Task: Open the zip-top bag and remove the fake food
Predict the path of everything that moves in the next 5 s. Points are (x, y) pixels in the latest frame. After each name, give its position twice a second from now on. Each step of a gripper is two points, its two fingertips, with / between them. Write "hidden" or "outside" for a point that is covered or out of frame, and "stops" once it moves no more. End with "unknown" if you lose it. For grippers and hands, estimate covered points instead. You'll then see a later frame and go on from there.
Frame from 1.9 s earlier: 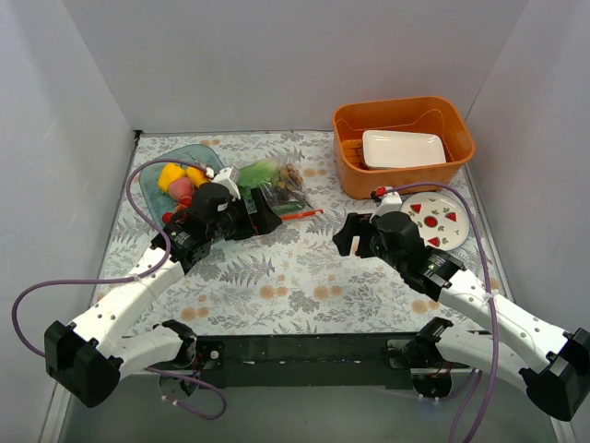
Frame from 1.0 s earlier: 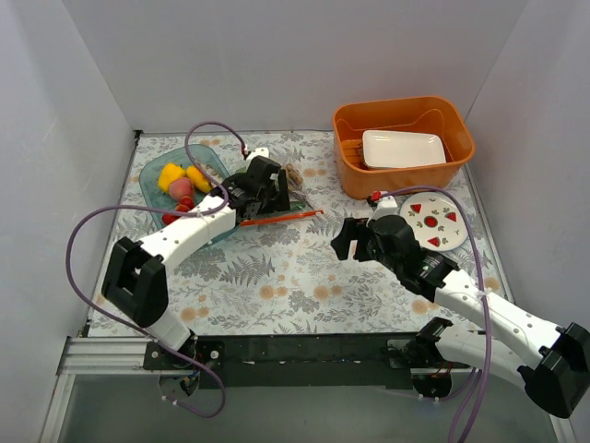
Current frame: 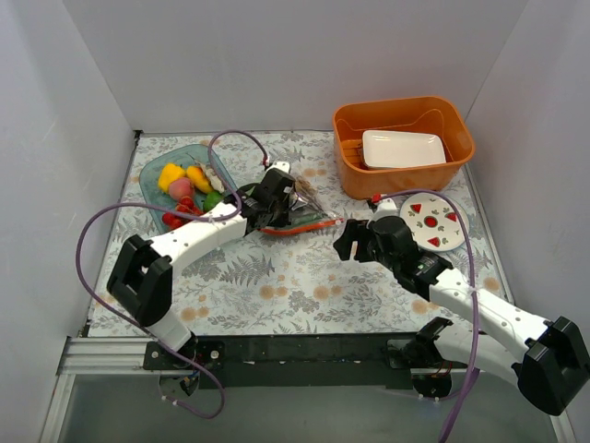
clear zip-top bag with orange zipper: (289, 205) (285, 245) (281, 249) (281, 249) (281, 249) (281, 249) (277, 248) (277, 249) (277, 249) (277, 242) (275, 236)
dark green toy cucumber: (299, 219) (287, 266) (285, 270) (285, 270) (285, 270) (285, 270) (280, 269) (276, 269) (276, 269) hidden (277, 253)
robot's left gripper: (281, 218)/(283, 218) (260, 258)/(262, 258) (267, 269)/(280, 266) (291, 301)/(301, 297) (303, 296)/(313, 292) (305, 298)/(315, 293) (293, 298)/(302, 293) (292, 291)/(297, 287) (289, 293)/(295, 288) (288, 263)/(299, 266) (292, 262)/(303, 273)
robot's right gripper: (335, 243)/(357, 241) (334, 270)/(350, 267) (323, 286)/(334, 285) (322, 291)/(328, 291) (319, 290)/(325, 291) (320, 289)/(320, 289) (308, 290)/(308, 290) (297, 292)/(297, 292) (297, 291)/(297, 291) (299, 275)/(299, 275) (312, 264)/(312, 264)

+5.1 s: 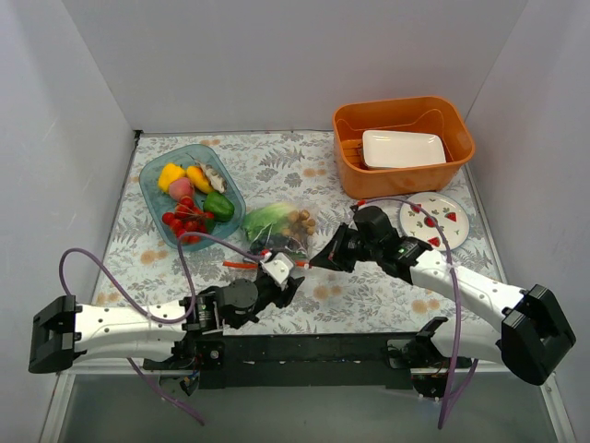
clear zip-top bag with orange zipper: (275, 235) (275, 234) (280, 246) (281, 249) (281, 249) (281, 249) (281, 248) (280, 247) (275, 233) stops
dark green toy cucumber: (277, 253) (277, 253) (287, 267) (289, 270) (289, 270) (289, 270) (288, 270) (287, 270) (277, 251) (277, 250) (274, 248)
robot's left gripper: (293, 264)/(304, 275) (289, 254)/(301, 264) (287, 252)/(300, 263) (279, 254)/(294, 264) (279, 266)/(295, 276) (281, 268)/(298, 281) (282, 270)/(301, 284) (286, 273)/(305, 288) (289, 267)/(307, 286) (284, 253)/(299, 266) (286, 255)/(300, 269)
robot's right gripper: (310, 262)/(310, 262) (304, 257)/(304, 257) (298, 247)/(298, 247) (316, 262)/(317, 262) (325, 293)/(331, 296) (319, 286)/(324, 288) (321, 287)/(325, 289) (318, 285)/(320, 286) (305, 260)/(305, 260) (302, 255)/(302, 255) (300, 250)/(300, 250)

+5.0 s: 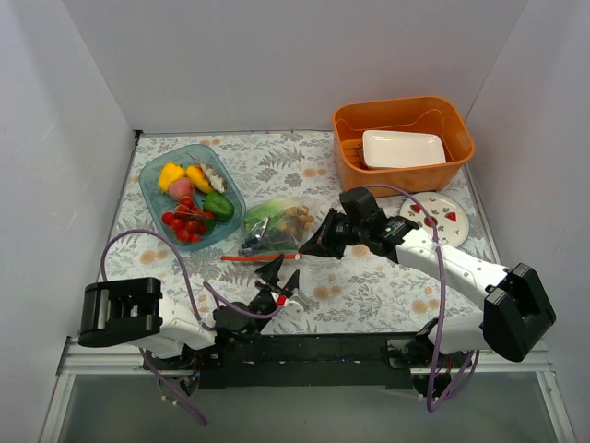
clear zip-top bag with orange zipper: (275, 230) (275, 230) (275, 230) (275, 230) (275, 230) (275, 230) (275, 230) (276, 231) (280, 238) (282, 243) (282, 245)
dark green toy cucumber: (274, 247) (273, 247) (272, 246) (272, 246) (272, 246) (272, 246) (273, 247) (275, 248) (280, 256) (282, 263) (283, 266)
robot's left gripper: (286, 255)/(300, 269) (291, 258)/(301, 271) (291, 250)/(303, 261) (295, 251)/(306, 261) (295, 251)/(305, 260) (296, 249)/(305, 258) (298, 250)/(301, 253) (300, 252)/(303, 255) (301, 261)/(304, 264) (296, 270)/(299, 272) (300, 275)/(303, 277)
robot's right gripper: (300, 250)/(300, 250) (300, 250)/(300, 250) (298, 250)/(298, 250) (296, 248)/(296, 248) (296, 248)/(296, 248) (296, 249)/(296, 249) (296, 249)/(296, 249) (300, 251)/(300, 251) (307, 255)/(307, 255) (322, 255)/(322, 255) (315, 259)/(322, 262)

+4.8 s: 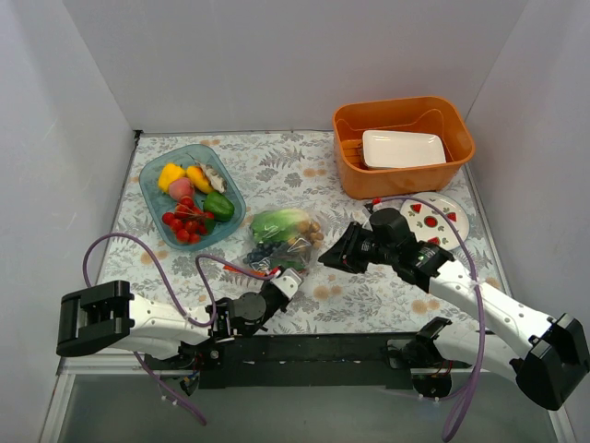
clear zip-top bag with orange zipper: (282, 244) (281, 246) (282, 248) (286, 251) (292, 253) (291, 250) (287, 250) (285, 250) (285, 250) (286, 250) (289, 247)
robot's left gripper: (298, 272)/(301, 275) (302, 278)/(305, 281) (303, 279)/(305, 282) (309, 283)/(311, 286) (310, 268)/(312, 271) (300, 255)/(301, 258) (297, 252)/(299, 255) (298, 250)/(300, 254) (299, 250)/(300, 253) (299, 250)/(301, 254) (304, 248)/(305, 251)
robot's right gripper: (319, 259)/(323, 262) (302, 265)/(312, 264) (306, 279)/(317, 277) (311, 275)/(321, 272) (320, 258)/(329, 248) (318, 242)/(323, 230) (309, 249)/(309, 238) (305, 249)/(304, 240) (305, 249)/(304, 242) (305, 248)/(304, 247) (310, 243)/(310, 243)

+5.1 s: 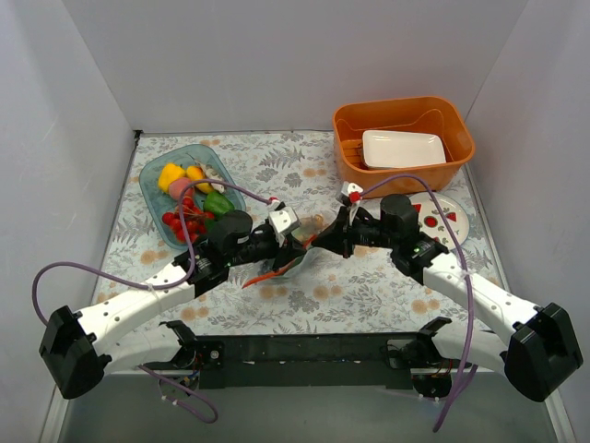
clear zip-top bag with orange zipper: (290, 246) (299, 245) (310, 243) (320, 243) (323, 243) (323, 245) (323, 247) (327, 252) (333, 252) (336, 250) (336, 248)
dark green toy cucumber: hidden (307, 258) (322, 255) (333, 254) (336, 254) (336, 255) (336, 256) (343, 258) (347, 258) (348, 255) (351, 253)
robot's left gripper: (305, 248)/(307, 252) (302, 264)/(303, 266) (301, 282)/(303, 284) (300, 293)/(303, 295) (309, 269)/(321, 277) (323, 257)/(331, 262) (332, 259)/(337, 262) (340, 257)/(341, 258) (346, 253)/(348, 254) (341, 244)/(343, 244) (339, 236)/(341, 236)
robot's right gripper: (311, 240)/(311, 240) (326, 233)/(326, 233) (347, 229)/(347, 229) (361, 226)/(361, 226) (362, 230)/(362, 230) (361, 230)/(361, 230) (361, 231)/(361, 231) (365, 241)/(375, 240) (362, 264)/(373, 265) (370, 269)/(370, 269) (371, 265)/(375, 267)

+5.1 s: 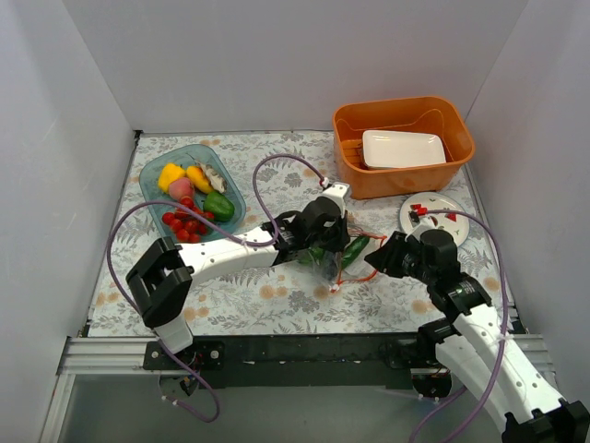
dark green toy cucumber: (352, 252) (354, 252) (355, 251) hidden hidden hidden hidden (360, 249) (361, 248) (362, 244) (360, 240)
robot's left gripper: (348, 239)/(350, 240) (356, 244)/(357, 244) (361, 244)/(363, 244) (369, 241)/(371, 241) (376, 240)/(378, 240) (371, 243)/(372, 243) (363, 223)/(364, 223) (350, 220)/(352, 221) (345, 219)/(346, 219) (343, 217)/(345, 217) (336, 221)/(338, 221)
robot's right gripper: (366, 257)/(370, 258) (358, 259)/(362, 261) (362, 250)/(368, 255) (362, 242)/(372, 251) (358, 234)/(367, 242) (355, 241)/(363, 246) (356, 240)/(366, 243) (354, 242)/(364, 243) (355, 235)/(365, 237) (357, 232)/(367, 233) (355, 221)/(364, 221)

